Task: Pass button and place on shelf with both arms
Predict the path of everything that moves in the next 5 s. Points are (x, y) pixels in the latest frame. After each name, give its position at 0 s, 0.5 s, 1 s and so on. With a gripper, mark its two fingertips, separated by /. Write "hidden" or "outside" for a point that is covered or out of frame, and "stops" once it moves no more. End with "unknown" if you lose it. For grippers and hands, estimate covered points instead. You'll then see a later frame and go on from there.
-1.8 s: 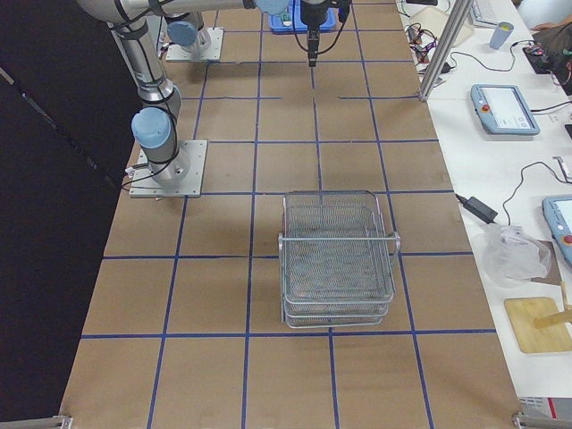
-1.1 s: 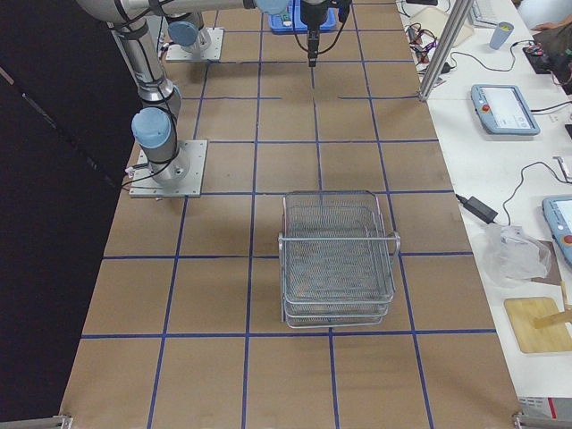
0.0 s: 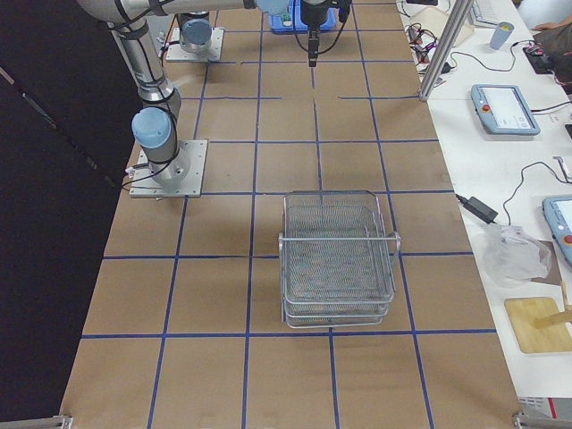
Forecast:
robot's left gripper: outside/(314, 7) outside/(311, 7) (323, 9)/(307, 11) (324, 16)/(308, 16) (320, 20)/(307, 20) (318, 14)/(311, 15) (318, 14)/(310, 14) (314, 20)/(305, 20) (306, 26)/(296, 26) (293, 22)/(282, 22) (288, 22)/(277, 23)
robot's right gripper: (313, 48)/(312, 66) (313, 48)/(312, 66) (313, 48)/(312, 66) (313, 48)/(312, 66) (313, 48)/(312, 66) (313, 48)/(312, 66) (311, 47)/(310, 65) (312, 49)/(311, 68) (312, 45)/(315, 66) (308, 42)/(319, 60) (299, 38)/(320, 51)

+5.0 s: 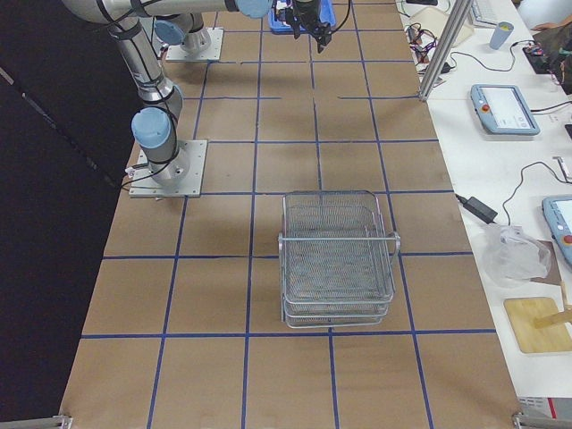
robot's left gripper: (288, 22)/(277, 23) (288, 21)/(277, 21) (289, 20)/(278, 20) (289, 19)/(278, 19) (287, 16)/(275, 17) (286, 15)/(275, 16) (284, 15)/(273, 15) (282, 14)/(271, 14) (281, 13)/(270, 13) (286, 8)/(266, 10) (292, 2)/(267, 5)
robot's right gripper: (299, 38)/(320, 51) (275, 22)/(302, 29) (268, 13)/(296, 14) (265, 12)/(291, 11) (268, 9)/(294, 10) (267, 3)/(293, 4) (268, 5)/(292, 6) (271, 8)/(288, 9) stops

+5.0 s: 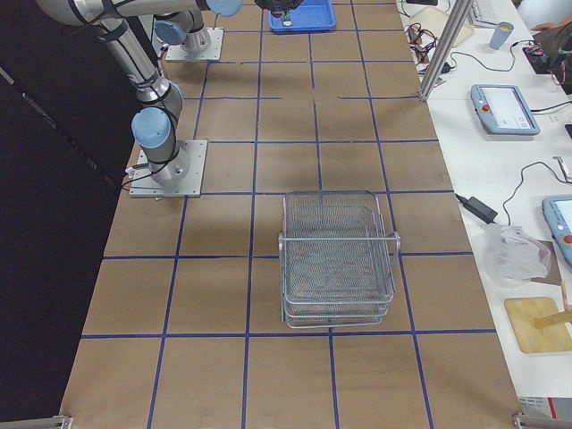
red and blue push button: (278, 11) (295, 51) (317, 121) (330, 169) (334, 198) (334, 211) stops
robot's left gripper: (292, 2)/(267, 5) outside/(279, 2) outside outside outside outside outside outside stops
robot's right gripper: (274, 12)/(286, 12) (291, 52)/(303, 53) (317, 123)/(331, 123) (326, 183)/(340, 183) (330, 207)/(344, 208) (325, 214)/(349, 215) (320, 212)/(353, 214) (314, 194)/(347, 198) (313, 134)/(344, 141) (307, 71)/(335, 76) (307, 50)/(330, 58)

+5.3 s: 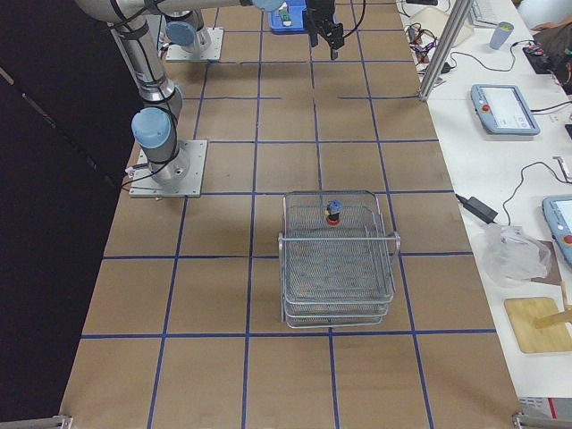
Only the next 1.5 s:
robot's right gripper: (315, 47)/(333, 59) (323, 43)/(332, 60) (316, 51)/(319, 69) (314, 56)/(317, 74)

